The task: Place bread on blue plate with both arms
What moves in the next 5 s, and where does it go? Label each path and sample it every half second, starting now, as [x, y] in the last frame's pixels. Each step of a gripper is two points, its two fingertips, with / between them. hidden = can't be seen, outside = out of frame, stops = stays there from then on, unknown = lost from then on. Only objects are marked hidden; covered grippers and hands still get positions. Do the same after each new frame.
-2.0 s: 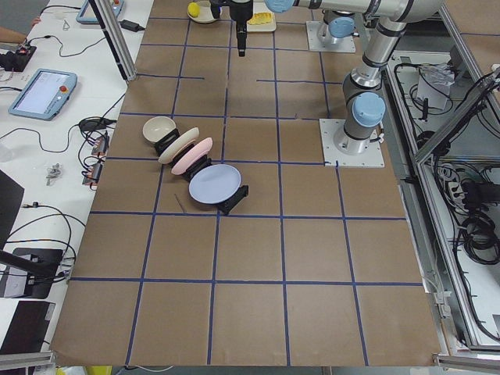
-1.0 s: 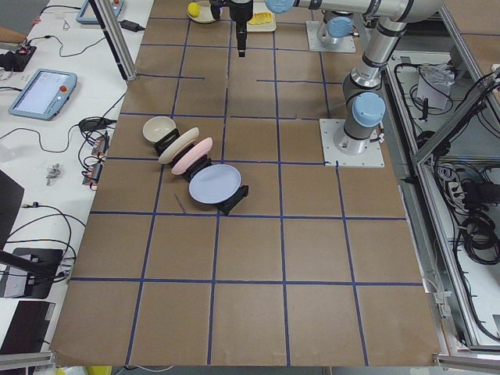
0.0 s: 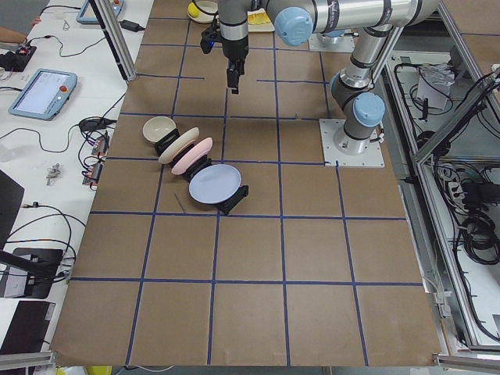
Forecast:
blue plate: [215, 184] [215, 184] [215, 184] [215, 184] [215, 184] [215, 184] [219, 178] [223, 171] [236, 151] [258, 112] [263, 81]
robot's left gripper: [236, 93]/[241, 75] [231, 138]/[238, 117] [211, 183]/[220, 160] [197, 207]/[206, 186] [201, 209]/[207, 195] [203, 208]/[207, 197] [206, 203]/[206, 201] [210, 192]/[211, 191] [222, 168]/[222, 166] [243, 124]/[243, 122] [247, 93]/[247, 92]
robot's right gripper: outside outside [242, 1]/outside [251, 16]/[245, 6] [257, 17]/[248, 10] [260, 18]/[251, 11] [259, 19]/[253, 12] [260, 22]/[256, 14] [260, 22]/[256, 15] [260, 20]/[258, 17] [258, 16]/[258, 15]

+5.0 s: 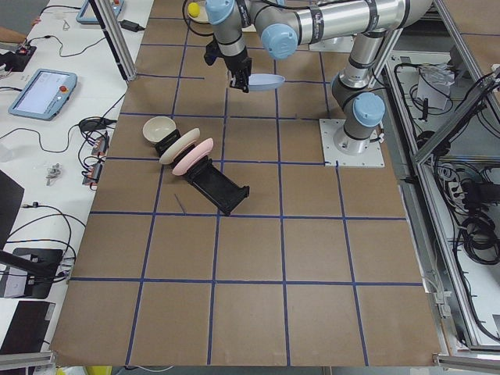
blue plate: [263, 81] [259, 75] [254, 69] [250, 64] [247, 66] [244, 68] [240, 70] [236, 73] stops
yellow bread: hidden hidden hidden hidden hidden [230, 11] [229, 12] [229, 13] [229, 16] [227, 25] [221, 54]
robot's left gripper: [247, 93]/[247, 92] [244, 80]/[245, 79] [240, 74]/[241, 72] [238, 73]/[239, 72] [238, 73]/[238, 72] [235, 77]/[235, 76] [232, 80]/[233, 79] [228, 83]/[228, 82] [225, 88]/[229, 76] [223, 88]/[228, 72] [224, 85]/[230, 71]
robot's right gripper: [258, 16]/[258, 15] [255, 2]/[255, 1] outside outside [231, 8]/[231, 7] [228, 14]/[228, 13] [228, 15]/[228, 14] [228, 15]/[228, 14] [229, 15]/[228, 14] [227, 27]/[227, 26] [222, 55]/[221, 54]

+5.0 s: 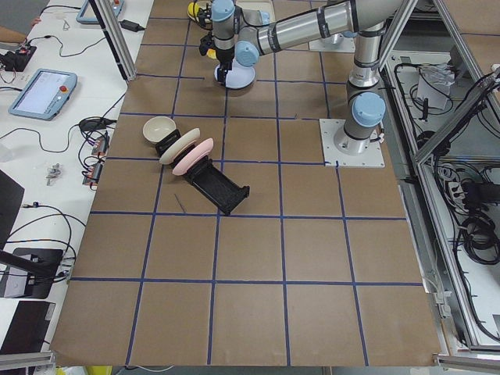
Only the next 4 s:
yellow bread: [221, 54] [227, 65] [229, 68] stops
robot's left gripper: [224, 85]/[230, 71] [238, 79]/[242, 65] [243, 67]/[247, 52] [241, 65]/[245, 50] stops
robot's right gripper: [222, 55]/[221, 54] [228, 66]/[227, 65] [232, 69]/[231, 68] [232, 72]/[229, 63] [225, 61]/[221, 48] [200, 30]/[199, 16] [214, 7]/outside outside outside

